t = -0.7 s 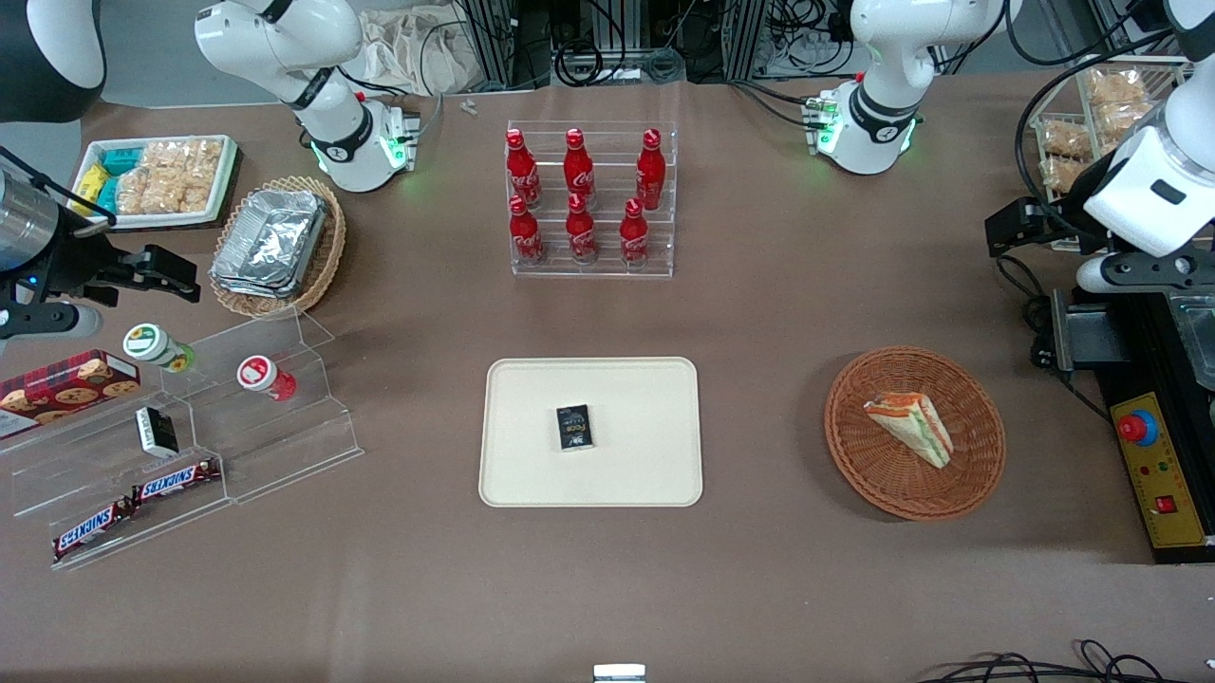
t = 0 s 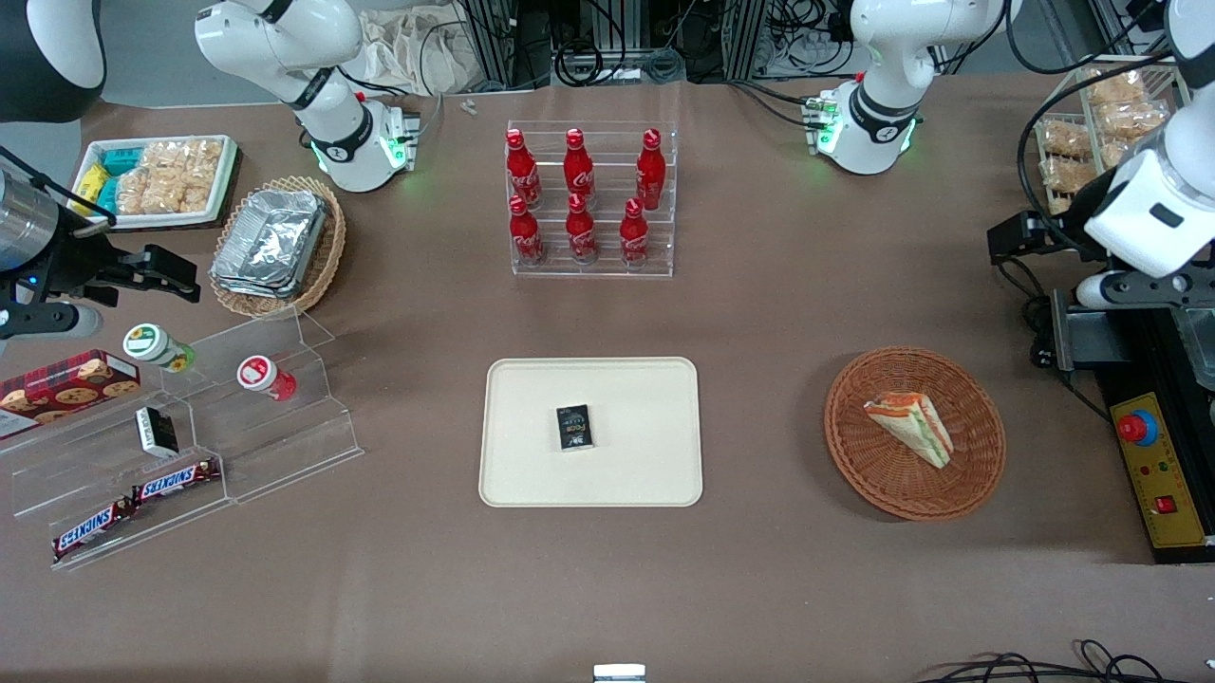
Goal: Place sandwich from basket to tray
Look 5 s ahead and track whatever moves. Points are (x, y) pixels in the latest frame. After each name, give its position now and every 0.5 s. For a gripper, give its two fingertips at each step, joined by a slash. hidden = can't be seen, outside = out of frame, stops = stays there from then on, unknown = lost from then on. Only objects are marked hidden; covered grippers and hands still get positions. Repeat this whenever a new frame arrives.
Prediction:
wrapped triangular sandwich: (913, 425) (913, 425) (913, 425) (913, 425) (913, 425) (886, 409) (815, 400) (702, 409) (678, 419) stops
gripper: (995, 270)/(1075, 267) (998, 303)/(1070, 290) (933, 387)/(987, 365) (914, 429)/(952, 394) (902, 438)/(930, 407) (925, 410)/(938, 398) (800, 375)/(811, 371) (680, 395)/(691, 394) (673, 409)/(687, 409) (701, 433)/(753, 421) (809, 360)/(872, 349)

